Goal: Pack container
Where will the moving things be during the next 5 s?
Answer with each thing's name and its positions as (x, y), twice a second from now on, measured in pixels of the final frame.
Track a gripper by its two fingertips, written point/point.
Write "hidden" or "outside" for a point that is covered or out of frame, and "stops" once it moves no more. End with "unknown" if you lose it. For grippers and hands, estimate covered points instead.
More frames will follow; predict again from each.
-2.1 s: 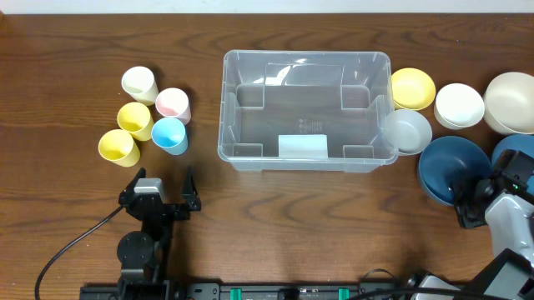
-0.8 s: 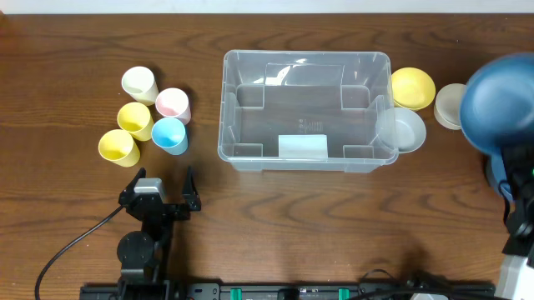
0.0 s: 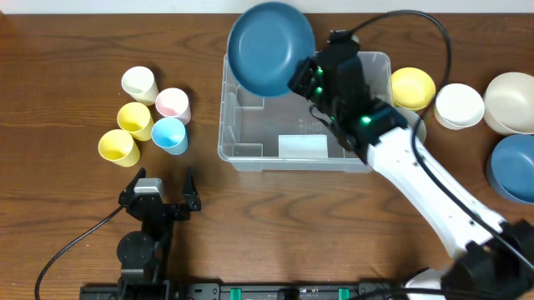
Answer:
dark blue bowl: (271, 49) (267, 77) (269, 94) (272, 103) stops
dark blue bowl: (524, 168) (524, 168) (524, 168) (524, 168) (524, 168) (524, 168) (524, 168) (524, 168) (522, 172) (516, 186) (522, 144)
robot's right gripper: (300, 63)/(300, 63) (296, 96)/(296, 96) (297, 110)/(298, 111) (282, 107)/(313, 125) (309, 58)/(346, 75) (501, 127)/(527, 175) (521, 170)/(517, 215) (519, 182)/(511, 223) (510, 198)/(507, 212) (511, 222)/(511, 222) outside

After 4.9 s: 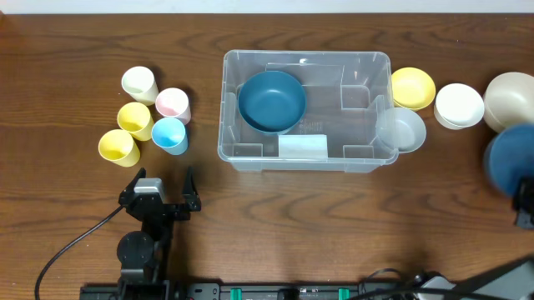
dark blue bowl: (526, 161) (509, 78) (374, 59) (286, 54) (275, 77) (271, 89) (274, 97) (279, 100) stops
robot's right gripper: (522, 194)/(522, 194) (515, 100)/(515, 100) (361, 67)/(361, 67) (316, 71)/(317, 72) (303, 93)/(303, 93) (299, 107)/(299, 107) (295, 104)/(304, 107) (284, 86)/(312, 95) (299, 67)/(335, 79) (398, 58)/(432, 83) (488, 70)/(514, 106)

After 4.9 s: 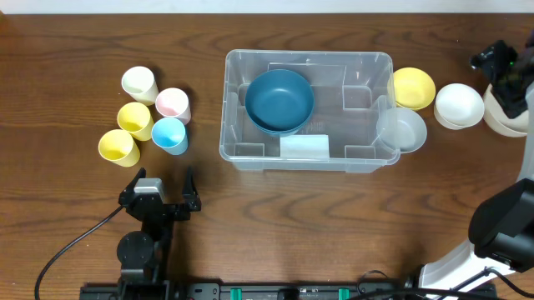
large cream bowl: (517, 104) (517, 104) (517, 106) (516, 116) (516, 132) hidden hidden (319, 49) (299, 71) (279, 93) (280, 98)
robot's right gripper: (481, 66)/(507, 102) (521, 116)/outside (522, 126)/outside (512, 141)/(523, 165) outside outside (431, 37)/(431, 37) (320, 73)/(320, 73) (311, 87)/(311, 87) (306, 99)/(307, 100) (299, 100)/(313, 103)

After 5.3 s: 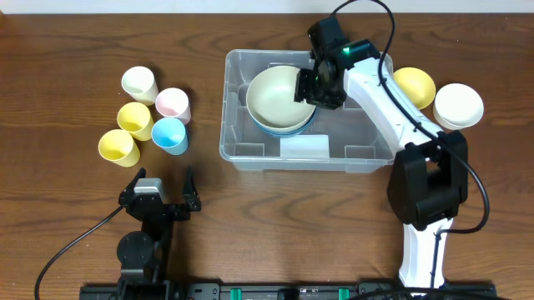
small white bowl: (458, 106) (458, 106) (458, 106) (458, 106) (458, 106) (458, 106) (458, 106) (460, 111) (461, 111) (458, 69) (431, 47)
robot's right gripper: (295, 96)/(316, 101) (295, 85)/(321, 91) (326, 63)/(365, 70) (484, 68)/(523, 105) (477, 107)/(501, 142) (465, 117)/(485, 150) (466, 123)/(477, 141) (470, 130)/(475, 138) (474, 136)/(474, 136) (526, 96)/(526, 96) (434, 63)/(434, 63)

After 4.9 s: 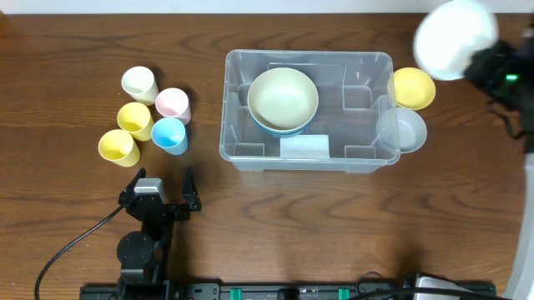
small white bowl: (456, 39) (362, 69) (347, 91) (343, 97) (351, 100) stops
small yellow bowl: (411, 89) (411, 89) (411, 89) (411, 89) (411, 89) (411, 89) (411, 89) (411, 89) (418, 93) (473, 83) (411, 23)
small grey bowl: (402, 130) (402, 130) (402, 130) (403, 130) (406, 131) (406, 131) (406, 131) (406, 131) (408, 134) (411, 139) (411, 139)
robot's right gripper: (467, 57)/(467, 57) (383, 81)/(383, 81) (367, 99)/(367, 99) (358, 96)/(367, 100) (352, 86)/(374, 93) (403, 30)/(448, 48) (458, 68)/(490, 95) (417, 96)/(447, 117) (432, 111)/(435, 113) (489, 100)/(489, 100) (428, 31)/(428, 31)

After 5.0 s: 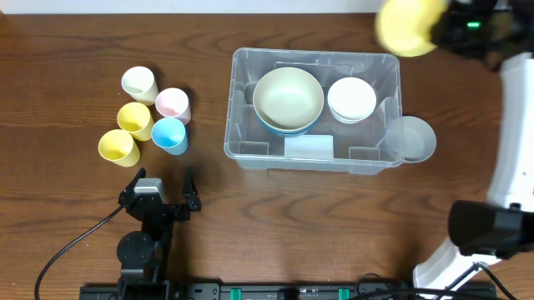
small yellow bowl: (411, 23) (350, 63) (348, 77) (351, 86) (352, 93) (353, 96) (352, 96) (349, 95) (352, 94) stops
robot's right gripper: (428, 31)/(428, 31) (370, 71)/(370, 71) (370, 84)/(370, 84) (374, 86)/(375, 86) (364, 85)/(384, 88) (364, 84)/(384, 88) (363, 90)/(378, 92) (371, 91)/(371, 91) (365, 91)/(376, 93) (357, 90)/(385, 95) (381, 55)/(417, 63)

